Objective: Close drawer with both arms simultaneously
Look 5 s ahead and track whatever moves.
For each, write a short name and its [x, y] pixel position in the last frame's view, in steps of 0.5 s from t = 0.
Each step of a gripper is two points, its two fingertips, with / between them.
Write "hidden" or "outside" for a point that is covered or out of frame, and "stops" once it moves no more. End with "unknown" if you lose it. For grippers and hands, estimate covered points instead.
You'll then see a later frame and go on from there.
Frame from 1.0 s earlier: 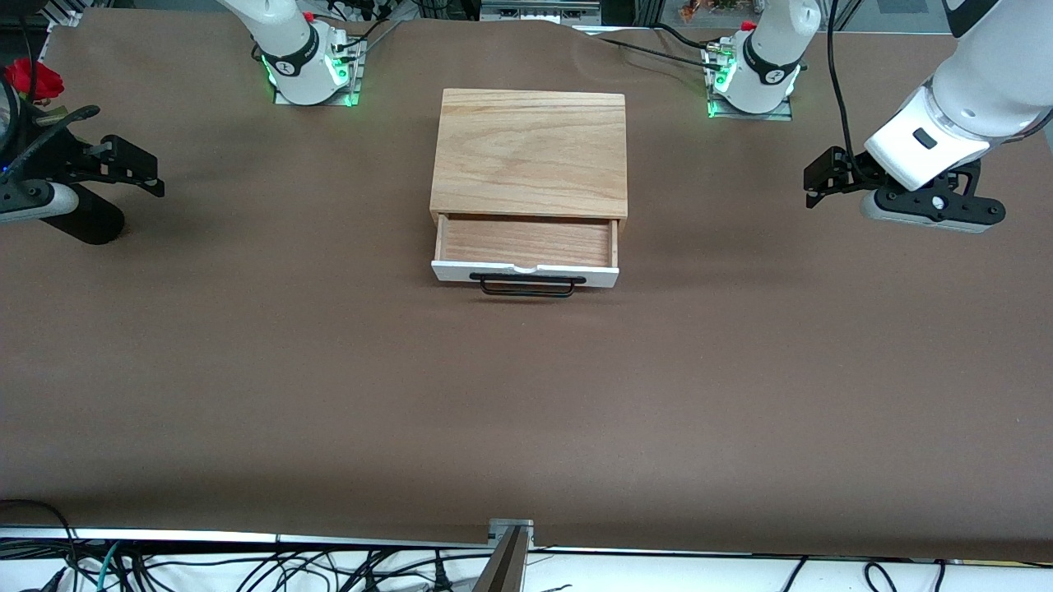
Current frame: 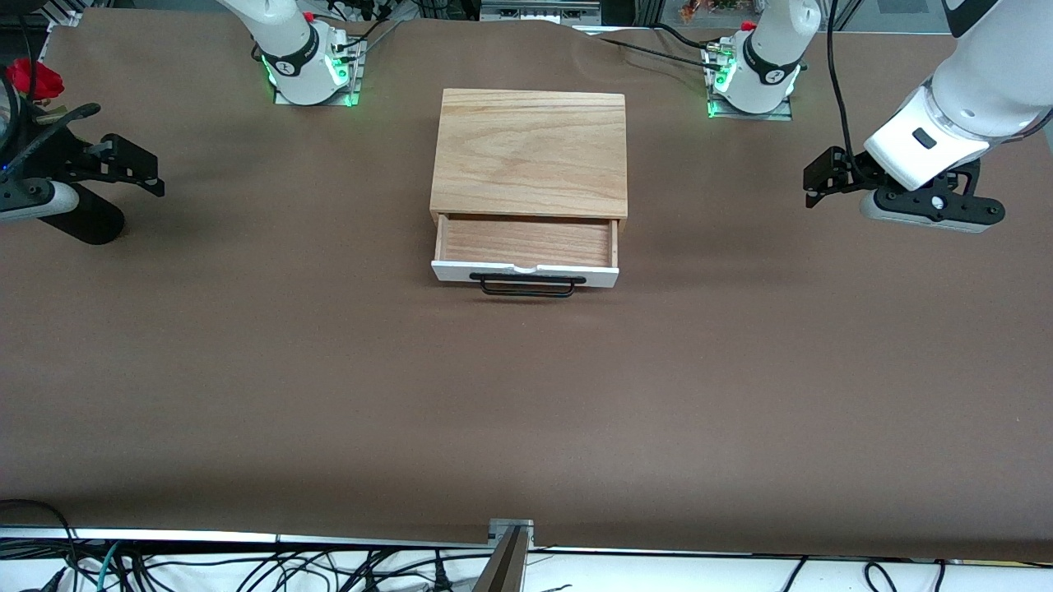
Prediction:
robot's left gripper: [810, 201]/[876, 210] [810, 201]/[876, 210] [810, 201]/[876, 210] [809, 201]/[875, 210] [809, 201]/[875, 210] [799, 198]/[862, 209] [799, 198]/[862, 209] [721, 221]/[774, 238] [627, 287]/[672, 300] [565, 291]/[606, 304] [554, 286]/[594, 298]
robot's right gripper: [97, 206]/[164, 194] [97, 206]/[164, 194] [97, 206]/[164, 194] [97, 206]/[164, 194] [96, 207]/[163, 195] [93, 207]/[161, 195] [93, 207]/[160, 196] [103, 213]/[169, 202] [269, 261]/[319, 243] [393, 294]/[436, 284] [452, 300]/[493, 291]

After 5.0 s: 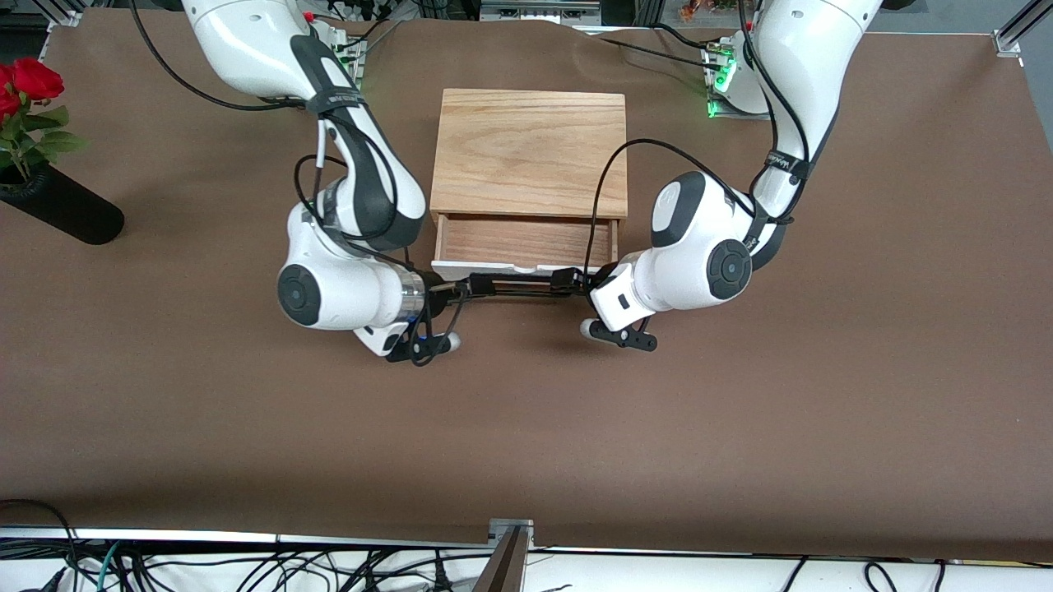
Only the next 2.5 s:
white-fronted wooden drawer with black handle: [526, 247] [527, 235] [528, 223] [528, 212] stops
robot's left gripper: [554, 286]/[594, 298] [551, 268]/[591, 281] [557, 240]/[596, 254] [566, 222]/[605, 235] [601, 229]/[643, 245] [768, 264]/[826, 278]
robot's right gripper: [452, 300]/[493, 291] [452, 289]/[492, 281] [448, 268]/[487, 260] [452, 233]/[490, 224] [445, 233]/[484, 225] [339, 290]/[385, 284]

